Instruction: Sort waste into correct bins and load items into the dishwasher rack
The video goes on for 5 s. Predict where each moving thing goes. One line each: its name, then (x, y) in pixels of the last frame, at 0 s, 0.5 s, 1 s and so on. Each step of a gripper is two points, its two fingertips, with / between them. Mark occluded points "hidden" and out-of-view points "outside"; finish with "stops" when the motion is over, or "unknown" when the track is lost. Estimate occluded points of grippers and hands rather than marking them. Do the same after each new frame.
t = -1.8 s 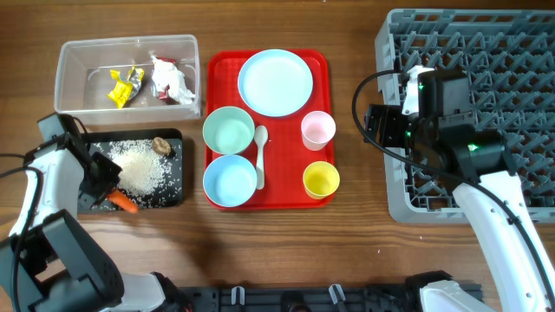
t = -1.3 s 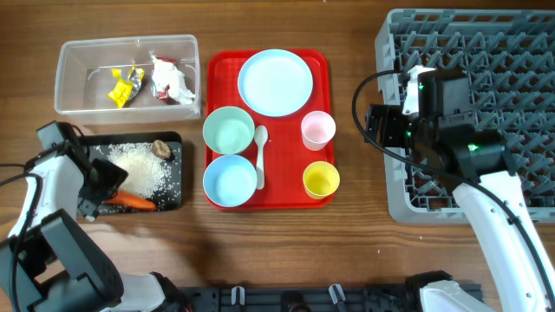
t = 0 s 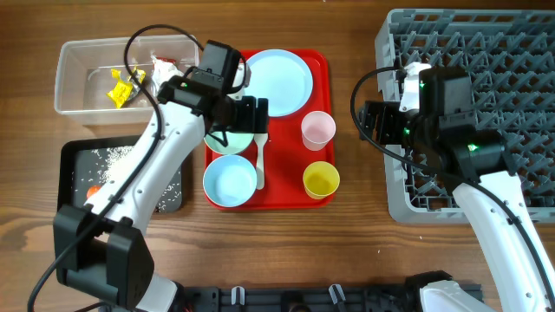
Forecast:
green bowl: (228, 130) (228, 130) (228, 130) (228, 130) (228, 130) (226, 129) (259, 94) (336, 37) (445, 15) (449, 26) (437, 34)
robot's left gripper: (231, 120)/(269, 121) (219, 115)/(261, 115) (160, 109)/(203, 97) (138, 113)/(181, 96) (121, 116)/(163, 96) stops
robot's right gripper: (360, 112)/(404, 114) (343, 100)/(378, 98) (255, 119)/(283, 114) (247, 132)/(266, 131) (248, 130)/(260, 130) (251, 128)/(251, 128) (263, 121)/(263, 121) (372, 31)/(373, 31) (483, 2)/(484, 2) (460, 24)/(461, 24) (454, 31)/(455, 31)

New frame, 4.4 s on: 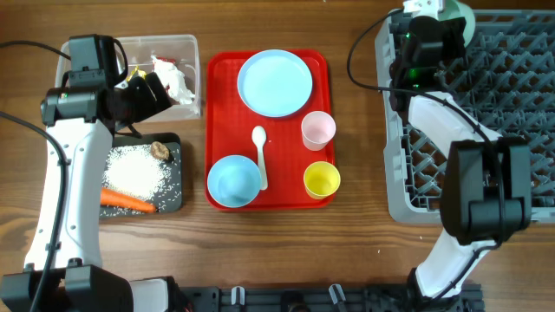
green bowl: (450, 25) (440, 32) (425, 43) (417, 50) (417, 54) (418, 57) (418, 56) (416, 56) stops
robot's right gripper: (463, 20)/(464, 20) (457, 29)/(457, 29) (447, 40)/(451, 39) (411, 47)/(434, 37) (406, 45)/(432, 35) (375, 46)/(405, 37) (285, 90)/(322, 71) (252, 162)/(267, 156) (253, 171)/(263, 170) (255, 171)/(262, 171) (253, 172)/(258, 172)

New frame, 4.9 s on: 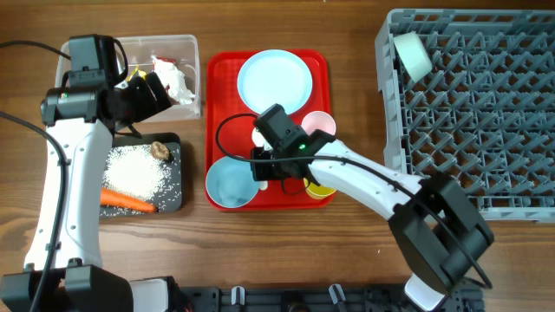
blue bowl: (232, 181) (230, 176) (310, 97) (464, 76) (461, 95) (456, 98) (457, 97) (459, 97) (462, 98) (447, 98) (428, 118)
robot's right gripper: (254, 170)/(258, 170) (254, 174)/(254, 174) (347, 91)/(348, 91) (491, 75)/(492, 75) (474, 94)/(474, 94) (466, 99)/(467, 99) (467, 98)/(468, 97) (470, 98)/(470, 98) (472, 93)/(473, 93) (448, 91)/(448, 91) (427, 115)/(453, 101)

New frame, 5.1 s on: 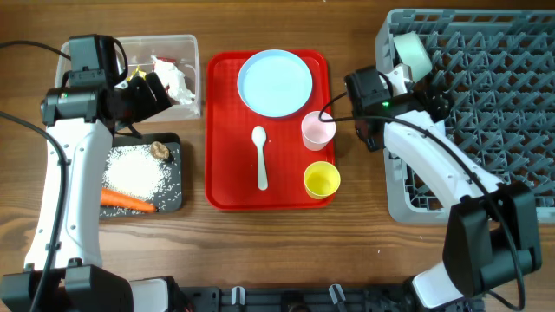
white spoon: (260, 157) (260, 157) (260, 157) (260, 157) (260, 157) (260, 157) (259, 158) (252, 158) (247, 158) (244, 156) (241, 155)
robot's right gripper: (422, 116)/(451, 100) (395, 116)/(431, 103) (350, 56)/(388, 50) (320, 100)/(359, 94) (275, 103)/(311, 94) (241, 147)/(265, 142) (252, 160)/(264, 161) (255, 159)/(255, 159) (239, 151)/(255, 152) (237, 137)/(245, 138) (239, 137)/(241, 137)

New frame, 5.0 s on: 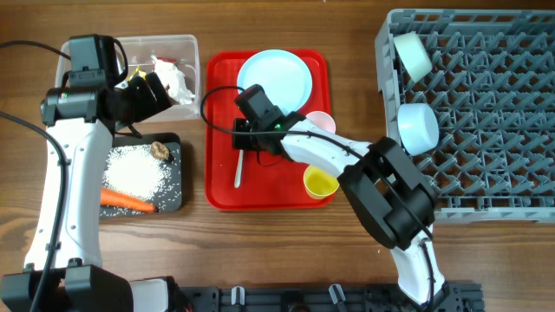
white spoon: (241, 155) (267, 133) (420, 143) (433, 183) (448, 191) (448, 202) hidden hidden hidden (451, 203) (451, 203)
robot's right gripper: (239, 137)/(241, 137) (263, 106)/(265, 106) (436, 111)/(438, 112) (465, 172)/(465, 174) (484, 189)/(484, 192) (485, 168)/(496, 212) (452, 112)/(486, 145) (360, 33)/(407, 39) (302, 75)/(334, 75) (300, 83)/(318, 82) (307, 85)/(313, 84)

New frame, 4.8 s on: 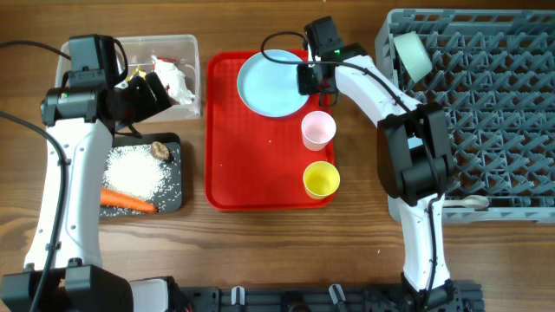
light blue plate: (274, 82) (283, 65) (292, 48) (397, 4) hidden hidden (464, 45) (462, 48) (464, 42) stops
robot's left gripper: (121, 116)/(163, 96) (121, 116)/(163, 96) (121, 116)/(163, 96) (121, 116)/(163, 96) (121, 116)/(163, 96) (121, 116)/(163, 96) (121, 116)/(163, 96) (121, 116)/(163, 96) (121, 116)/(163, 96) (120, 107)/(162, 87) (176, 81)/(210, 67)
robot's right gripper: (303, 85)/(316, 84) (309, 84)/(310, 84) (332, 40)/(333, 40) outside (546, 8)/(547, 8) (531, 16)/(531, 16) (506, 24)/(512, 24) (487, 20)/(535, 21) (408, 35)/(464, 29) (362, 79)/(410, 78) (426, 75)/(480, 86)

